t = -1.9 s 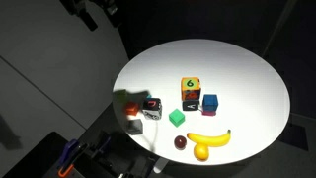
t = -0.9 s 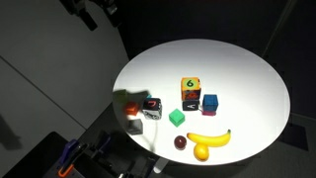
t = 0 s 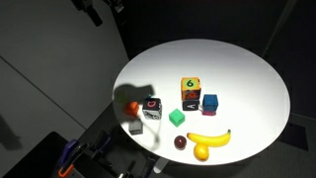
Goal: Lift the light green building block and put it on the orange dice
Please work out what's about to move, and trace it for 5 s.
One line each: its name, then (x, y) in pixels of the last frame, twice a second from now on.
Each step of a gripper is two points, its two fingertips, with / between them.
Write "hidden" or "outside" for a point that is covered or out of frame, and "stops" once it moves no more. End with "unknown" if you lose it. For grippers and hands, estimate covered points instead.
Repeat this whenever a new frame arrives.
gripper: (123, 24)/(101, 26) (130, 26)/(108, 26) (135, 38)/(113, 37) (138, 51)/(118, 49) (144, 58)/(125, 55) (145, 59)/(125, 56) (145, 64)/(126, 60) (147, 74)/(129, 70) (142, 80)/(124, 78) (135, 83)/(118, 83) (129, 84)/(112, 85)

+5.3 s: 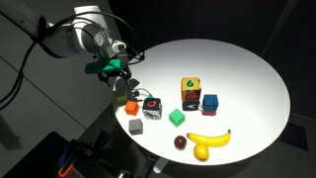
light green block: (121, 96) (121, 96) (121, 96) (121, 96) (121, 96) (121, 96) (121, 96) (122, 96) (126, 91) (131, 87) (135, 83)
gripper: (128, 85)/(111, 87) (127, 88)/(111, 91) (127, 92)/(112, 95) (127, 92)/(112, 95) (127, 92)/(112, 95) (127, 90)/(112, 93) (126, 92)/(112, 96) (128, 94)/(117, 96) (131, 93)/(123, 95) (137, 89)/(129, 90) (141, 83)/(132, 84)

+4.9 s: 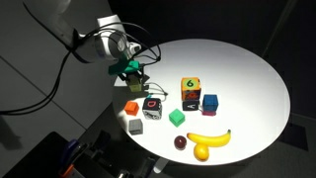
light green block: (134, 84) (139, 79) (149, 76) (156, 74) (163, 73) (165, 72) (164, 72) (167, 70) (175, 69) (183, 69) (188, 71)
gripper: (140, 84)/(132, 85) (144, 79)/(136, 79) (155, 76)/(146, 76) (165, 72)/(156, 71) (171, 72)/(162, 70) (171, 73)/(162, 70) (171, 72)/(162, 70) (173, 70)/(164, 68) (182, 69)/(172, 66) (190, 69)/(180, 66) (196, 71)/(186, 68)

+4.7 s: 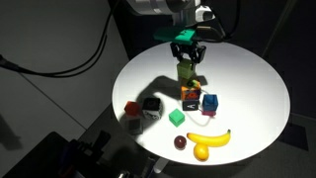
light green block: (186, 69) (189, 72) (190, 74) (190, 76) (190, 77) stops
gripper: (193, 70)/(183, 67) (196, 72)/(186, 69) (198, 76)/(188, 72) (196, 78)/(186, 75) (196, 78)/(187, 74) (196, 78)/(187, 74) (201, 78)/(184, 71) (200, 74)/(183, 67) (201, 66)/(183, 60) (193, 61)/(175, 55) (187, 58)/(167, 54)

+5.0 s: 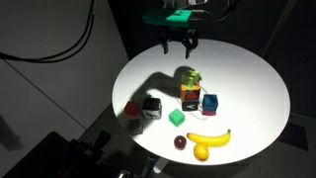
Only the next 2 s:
gripper: (187, 58)/(167, 54) (181, 57)/(161, 53) (176, 53)/(154, 49) (172, 45)/(149, 41) (170, 39)/(144, 36)

